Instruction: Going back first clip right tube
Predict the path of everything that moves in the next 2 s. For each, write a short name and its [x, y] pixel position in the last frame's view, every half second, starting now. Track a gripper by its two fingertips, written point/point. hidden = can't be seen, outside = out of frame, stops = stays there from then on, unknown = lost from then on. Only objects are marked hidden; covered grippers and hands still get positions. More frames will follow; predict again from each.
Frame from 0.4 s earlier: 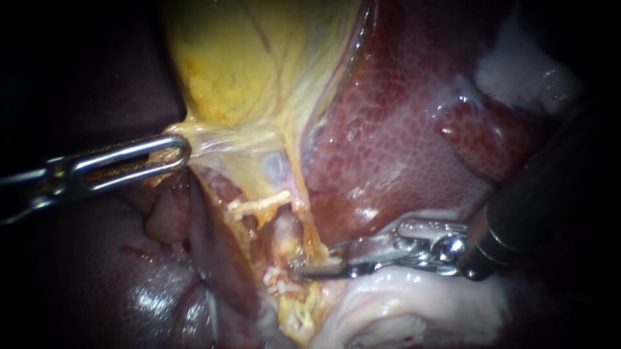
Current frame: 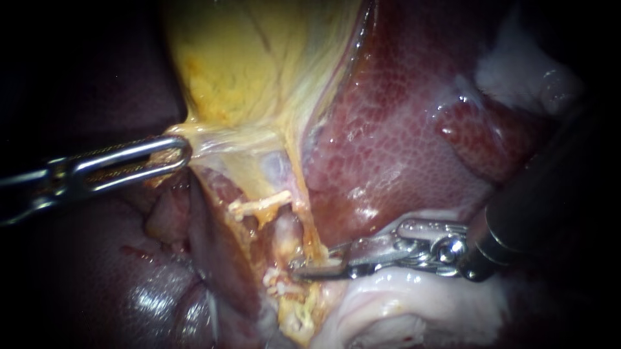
left gripper: [189, 147]/[187, 154] [189, 147]/[187, 154] [189, 147]/[187, 154] [191, 149]/[189, 156] [207, 154]/[205, 161]
right gripper: [294, 269]/[293, 276] [301, 266]/[295, 299] [320, 241]/[321, 286] [352, 201]/[357, 257] [371, 176]/[376, 237]

